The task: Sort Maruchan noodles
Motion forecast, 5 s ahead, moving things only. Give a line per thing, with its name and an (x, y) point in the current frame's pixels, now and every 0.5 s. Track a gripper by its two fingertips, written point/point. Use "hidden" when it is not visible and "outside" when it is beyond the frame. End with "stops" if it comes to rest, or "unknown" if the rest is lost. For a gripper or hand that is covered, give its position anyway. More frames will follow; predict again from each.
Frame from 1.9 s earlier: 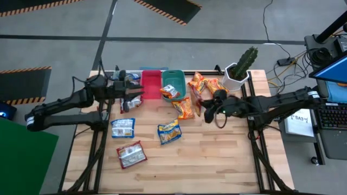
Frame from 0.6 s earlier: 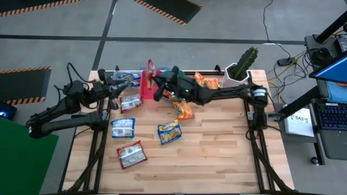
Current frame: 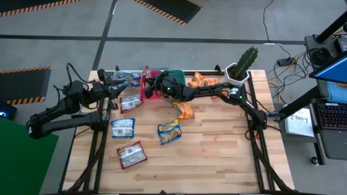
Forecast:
red noodle packet: (131, 103) (131, 103) (131, 103) (131, 103) (131, 103) (131, 103) (131, 103) (131, 103) (131, 104) (132, 107) (140, 114)
robot's left gripper: (127, 81)/(128, 85) (127, 81)/(128, 85) (127, 81)/(128, 85) (132, 82)/(133, 85) (141, 81)/(143, 84) (143, 94)/(144, 96) (133, 108)/(134, 110) (132, 105)/(135, 109) (132, 102)/(137, 108) (134, 106)/(134, 106) (137, 110)/(137, 110)
robot's right gripper: (146, 78)/(146, 78) (147, 83)/(147, 83) (146, 84)/(149, 81) (161, 95)/(163, 90) (177, 119)/(178, 113) (184, 118)/(185, 113) (184, 113)/(185, 107) (183, 114)/(185, 108) (183, 114)/(184, 109) (183, 114)/(184, 109) (178, 113)/(180, 107)

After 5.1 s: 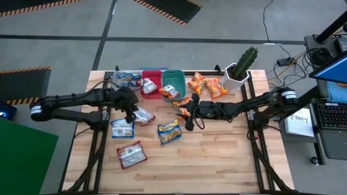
red noodle packet: (143, 115) (143, 116) (143, 116) (144, 116) (143, 116) (143, 116) (144, 116) (146, 117) (149, 118) (154, 119) (155, 120)
robot's left gripper: (138, 110)/(138, 110) (140, 114)/(140, 114) (141, 118)/(141, 125) (142, 121)/(142, 126) (144, 123)/(144, 123) (149, 119)/(149, 119) (150, 118)/(150, 118) (145, 120)/(145, 120) (151, 121)/(151, 127) (155, 123)/(155, 130) (155, 125)/(155, 125)
robot's right gripper: (176, 113)/(177, 107) (161, 118)/(162, 109) (158, 121)/(158, 112) (158, 121)/(159, 112) (158, 121)/(159, 112) (154, 124)/(155, 115) (149, 126)/(149, 117) (151, 126)/(151, 117) (155, 124)/(155, 115) (157, 127)/(157, 119) (159, 127)/(159, 119)

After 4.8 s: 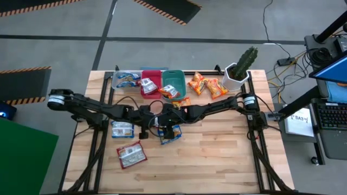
red noodle packet: (155, 120) (155, 120) (155, 120) (155, 120) (154, 120) (151, 115) (147, 96) (151, 76) (152, 74) (152, 75) (152, 77)
robot's left gripper: (155, 126)/(155, 126) (156, 123)/(156, 123) (157, 123)/(157, 123) (156, 113)/(156, 113) (153, 104)/(153, 104) (152, 103)/(152, 103) (139, 87)/(139, 87) (134, 81)/(134, 81) stops
robot's right gripper: (159, 127)/(158, 119) (159, 127)/(159, 119) (157, 125)/(157, 121) (161, 122)/(161, 121) (161, 120)/(161, 120) (158, 119)/(158, 118) (154, 96)/(154, 96) (158, 77)/(158, 77) (157, 76)/(157, 76) (156, 78)/(158, 77) (153, 78)/(156, 76)

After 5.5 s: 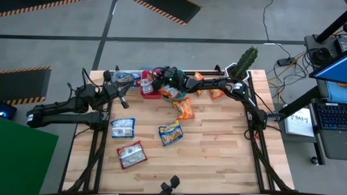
robot's left gripper: (134, 81)/(134, 81) (134, 81)/(134, 81) (134, 81)/(134, 81) (140, 84)/(140, 84) (149, 101)/(149, 101) (156, 114)/(156, 114) (162, 124)/(162, 124) (168, 126)/(167, 127) (170, 126)/(170, 132) stops
robot's right gripper: (155, 74)/(158, 73) (154, 74)/(157, 71) (159, 77)/(163, 72) (172, 103)/(174, 96) (182, 116)/(184, 109) (190, 128)/(192, 122) (182, 129)/(183, 123) (180, 134)/(180, 130) (178, 135)/(178, 135) stops

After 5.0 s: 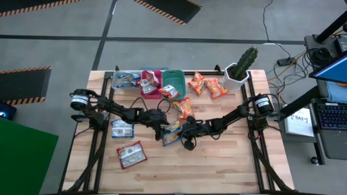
blue and yellow noodle packet: (172, 133) (170, 128) (168, 123) (155, 94) (133, 67) (117, 67) (117, 75) (115, 79) stops
robot's left gripper: (170, 126)/(171, 132) (170, 130)/(170, 131) (169, 125)/(169, 125) (157, 93)/(157, 93) (133, 62)/(133, 62) (116, 60)/(116, 60) (112, 66)/(112, 66) (117, 74)/(117, 74) (122, 77)/(122, 77) (122, 75)/(122, 75) (124, 77)/(124, 77)
robot's right gripper: (178, 135)/(178, 135) (177, 133)/(177, 133) (183, 119)/(183, 119) (187, 110)/(187, 110) (187, 102)/(187, 102) (189, 99)/(189, 99) stops

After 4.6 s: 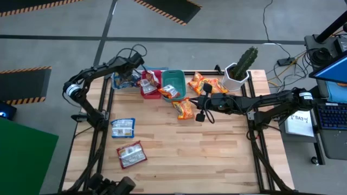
robot's left gripper: (123, 73)/(123, 73) (124, 78)/(124, 78) (122, 74)/(122, 74) (115, 74)/(115, 74) (120, 81)/(120, 81) (127, 77)/(127, 77) (155, 105)/(155, 105) (156, 102)/(156, 102) (156, 103)/(156, 103) (159, 102)/(159, 102) (160, 101)/(160, 101)
robot's right gripper: (189, 99)/(189, 99) (189, 99)/(189, 99) (189, 99)/(189, 99) (189, 99)/(189, 99) (189, 99)/(189, 99) (188, 108)/(188, 108) (190, 108)/(190, 108) (194, 104)/(194, 104) (210, 97)/(210, 97) (207, 91)/(210, 90) (208, 91)/(215, 89)

